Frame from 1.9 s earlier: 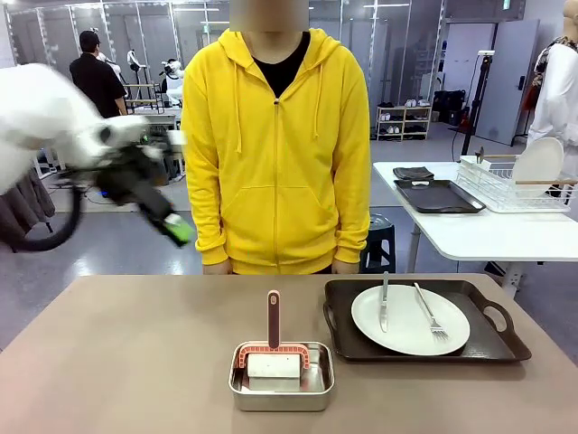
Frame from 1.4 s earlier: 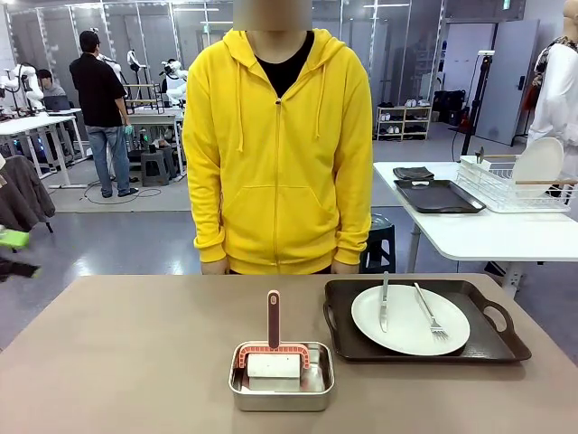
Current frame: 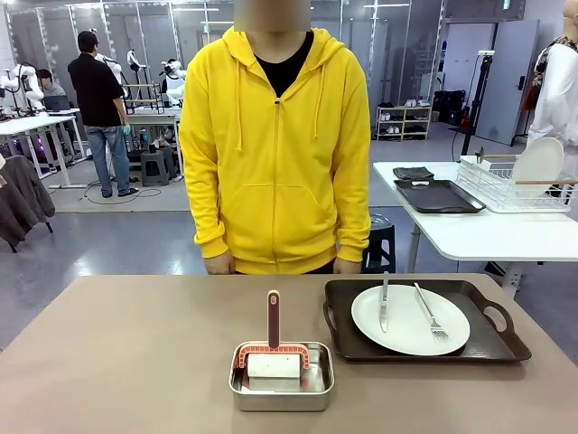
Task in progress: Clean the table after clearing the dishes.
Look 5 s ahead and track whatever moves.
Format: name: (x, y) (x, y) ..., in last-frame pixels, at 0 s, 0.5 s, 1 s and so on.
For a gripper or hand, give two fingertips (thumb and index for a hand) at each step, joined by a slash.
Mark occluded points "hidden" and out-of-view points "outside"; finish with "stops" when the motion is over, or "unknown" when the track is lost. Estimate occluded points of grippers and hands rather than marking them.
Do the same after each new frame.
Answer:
dark tray with handles: (424, 321) (424, 321) (423, 319) (390, 288) (370, 252) (405, 211) (432, 188) (435, 194) stops
white round plate: (410, 319) (410, 319) (408, 318) (383, 285) (370, 248) (406, 206) (432, 184) (435, 192) stops
silver table knife: (384, 302) (384, 302) (383, 301) (360, 275) (352, 245) (394, 209) (423, 187) (424, 193) stops
silver fork: (431, 314) (431, 314) (429, 312) (396, 277) (377, 240) (408, 201) (426, 181) (431, 188) stops
hand on the left: (232, 275)/(226, 285) (295, 279)/(297, 288) (331, 287)/(322, 295) (311, 270)/(305, 279) (307, 249)/(305, 258) (370, 219)/(364, 226) (421, 201)/(413, 206) (429, 205)/(421, 211) (408, 212)/(403, 221) (409, 207)/(403, 216) (427, 188)/(421, 195)
hand on the right: (336, 278)/(342, 288) (463, 267)/(475, 274) (460, 288)/(475, 288) (408, 254)/(420, 254) (367, 221)/(377, 220) (371, 202)/(381, 201) outside outside outside (400, 171)/(408, 172) (392, 176)/(400, 176)
robot's right gripper: outside outside outside outside (476, 234)/(461, 210) (363, 245)/(347, 242) (344, 269)/(329, 275) (346, 270)/(331, 276) (291, 282)/(289, 299) (278, 300)/(278, 316) (275, 308)/(272, 326)

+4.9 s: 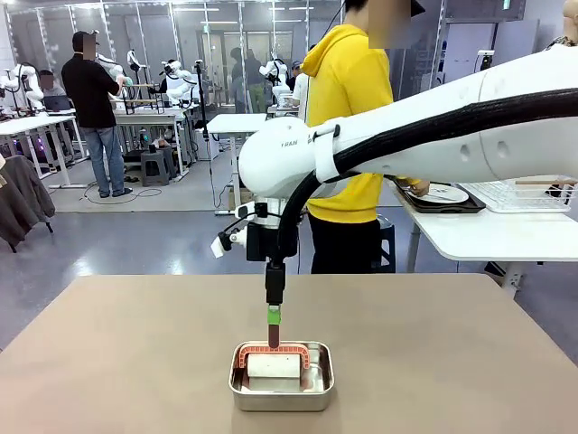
pink lint roller: (274, 345) (274, 345) (274, 347) (274, 348) (279, 325) (286, 294) (288, 291) (308, 284) (352, 291) (355, 307) (354, 309)
silver table knife: (427, 194) hidden hidden hidden hidden (426, 128) (463, 134) (473, 156) (474, 163) hidden hidden
dark grey cloth: (402, 175) hidden hidden hidden hidden (419, 135) hidden (404, 147) hidden hidden hidden
hand on the left: (427, 188)/(421, 195) outside outside outside outside (428, 128)/(432, 133) (462, 132)/(462, 139) (469, 144)/(468, 152) (443, 163)/(441, 171) (420, 184)/(416, 191) outside
hand on the right: (392, 176)/(400, 176) outside outside outside outside (416, 130)/(427, 134) outside (397, 144)/(404, 148) outside outside outside
robot's right gripper: (275, 306)/(272, 323) (275, 316)/(272, 330) (275, 322)/(274, 326) (274, 323)/(273, 325) (274, 307)/(273, 311) (287, 264)/(285, 268) (287, 264)/(285, 268) (315, 250)/(310, 253) (382, 275)/(374, 273) (373, 287)/(364, 283) (373, 287)/(365, 283)

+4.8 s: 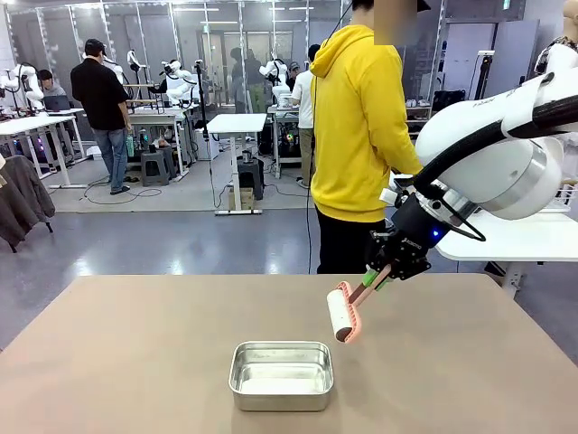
pink lint roller: (352, 306) (357, 314) (358, 312) (350, 307) (352, 317) (358, 322) (381, 323) (439, 325) (489, 328) (542, 331) (546, 322)
silver fork: hidden hidden (423, 135) hidden (423, 128) (423, 134) (421, 136) (463, 131) (471, 158) (473, 163) (473, 163)
dark grey cloth: hidden hidden (420, 142) (417, 136) (419, 135) (425, 145) (422, 143) (403, 154) (394, 155) hidden hidden
hand on the left: outside outside (420, 136)/(422, 142) (416, 135)/(419, 140) (418, 130)/(420, 136) (418, 133)/(422, 138) (416, 135)/(419, 141) (460, 127)/(461, 134) (470, 149)/(469, 156) (449, 172)/(443, 182) (450, 197)/(443, 205)
robot's right gripper: (373, 287)/(364, 283) (375, 291)/(367, 287) (379, 297)/(371, 292) (370, 291)/(362, 286) (372, 302)/(365, 297) (378, 307)/(371, 302) (404, 308)/(397, 303) (459, 310)/(452, 306) (509, 310)/(500, 306) (560, 310)/(548, 309) (564, 296)/(552, 295)

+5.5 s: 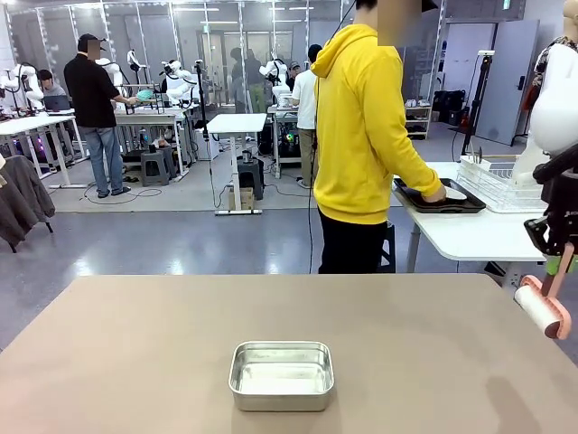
pink lint roller: (548, 297) (549, 297) (549, 297) (549, 297) (488, 264) (401, 238) (349, 271) (297, 304) (287, 312) (285, 325) (279, 343)
white round plate: (435, 191) (431, 177) (427, 168) (430, 168) (429, 166) (435, 162) (434, 160) (434, 158) hidden hidden (527, 161)
dark grey cloth: hidden hidden (430, 161) hidden hidden (454, 159) (451, 160) (447, 160) hidden hidden hidden
hand on the left: (444, 193)/(434, 203) (436, 174)/(430, 183) (428, 162)/(424, 171) (431, 163)/(426, 172) (430, 162)/(425, 171) (431, 161)/(426, 169) outside outside (480, 144)/(478, 153) outside outside
robot's right gripper: (564, 271)/(552, 272) (566, 272)/(553, 272) (566, 271)/(553, 272) (566, 271)/(553, 272) (513, 242)/(503, 245) (410, 214)/(405, 219) (316, 250)/(314, 257) (289, 283)/(289, 290) (289, 277)/(288, 285) (292, 303)/(291, 310) (279, 314)/(277, 321)

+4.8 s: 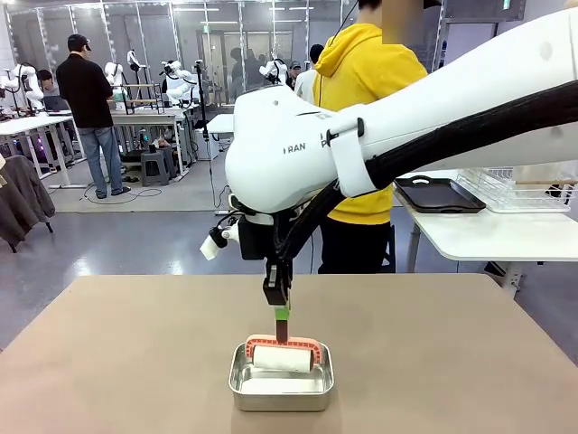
hand on the left: outside outside outside outside outside (389, 219)/(380, 226) (389, 218)/(381, 225) (366, 221)/(359, 227) (303, 233)/(297, 241) (230, 241)/(226, 249) (237, 245)/(234, 252)
hand on the right: outside outside outside outside outside outside outside outside (365, 220)/(368, 225) (333, 243)/(336, 250) (330, 253)/(333, 260)
robot's right gripper: (284, 311)/(282, 318) (278, 319)/(276, 326) (279, 322)/(278, 328) (280, 321)/(280, 327) (282, 321)/(281, 328) (282, 321)/(282, 328) (283, 310)/(282, 329) (283, 290)/(283, 317) (285, 281)/(285, 309) stops

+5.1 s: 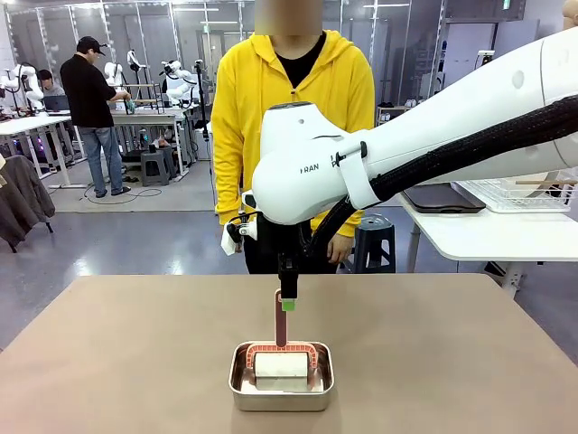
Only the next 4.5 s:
hand on the left: (241, 247)/(238, 254) (254, 257)/(249, 265) (228, 261)/(224, 269) (230, 262)/(226, 271) (232, 263)/(228, 272) stops
hand on the right: (329, 256)/(331, 263) (350, 267)/(354, 273) (325, 266)/(329, 273) stops
robot's right gripper: (287, 280)/(287, 308) (287, 280)/(287, 308) (287, 278)/(286, 306) (289, 244)/(275, 257) (347, 240)/(332, 220) (436, 259)/(430, 224) (562, 291)/(563, 253) outside stops

